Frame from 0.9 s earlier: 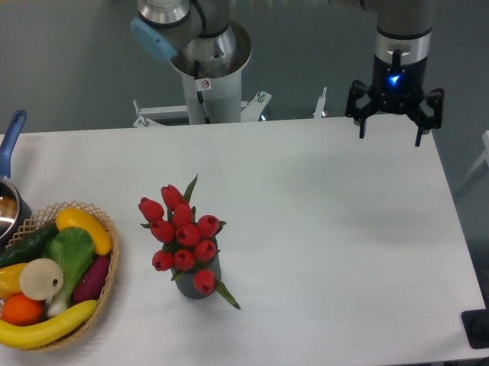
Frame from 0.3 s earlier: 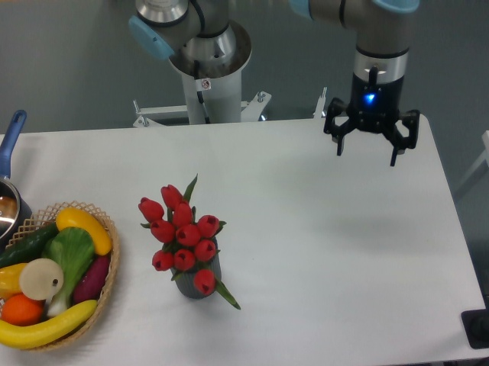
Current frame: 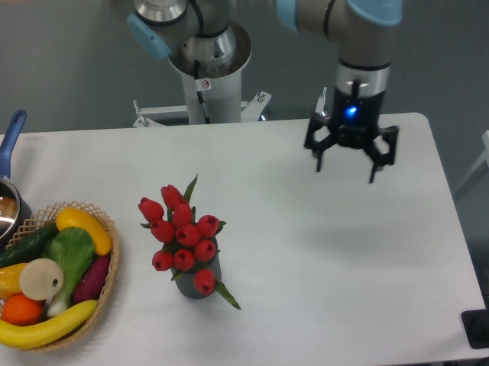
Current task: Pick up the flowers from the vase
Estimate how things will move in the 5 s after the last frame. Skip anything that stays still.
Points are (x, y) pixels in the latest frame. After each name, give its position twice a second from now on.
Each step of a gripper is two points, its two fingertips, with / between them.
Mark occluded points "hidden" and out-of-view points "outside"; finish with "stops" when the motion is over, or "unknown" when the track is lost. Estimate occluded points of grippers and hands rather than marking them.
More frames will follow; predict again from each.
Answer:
red tulip bouquet: (185, 238) (185, 238) (185, 238) (185, 238) (184, 238) (184, 238) (184, 238) (184, 238) (179, 238) (181, 236) (181, 218)
dark gray ribbed vase: (194, 262) (194, 262) (194, 262) (194, 262) (194, 262) (194, 262) (194, 262) (194, 262) (193, 262) (180, 255) (178, 255)
gripper: (372, 180)/(324, 171) (286, 209)/(242, 188) (222, 203)/(183, 174) (214, 234)/(178, 202) (230, 238)/(193, 206) (229, 236)/(192, 205) (228, 247)/(192, 214) (209, 256)/(176, 222) (190, 251)/(178, 238) (181, 246)/(172, 236) (184, 233)/(174, 223)

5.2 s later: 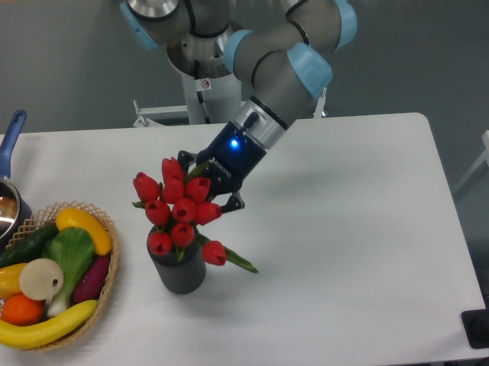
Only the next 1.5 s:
red tulip bouquet: (180, 212) (174, 185) (182, 166) (201, 150)
gripper: (180, 226)/(170, 216) (173, 203)/(162, 193) (171, 192)/(159, 182) (179, 180)/(164, 170)

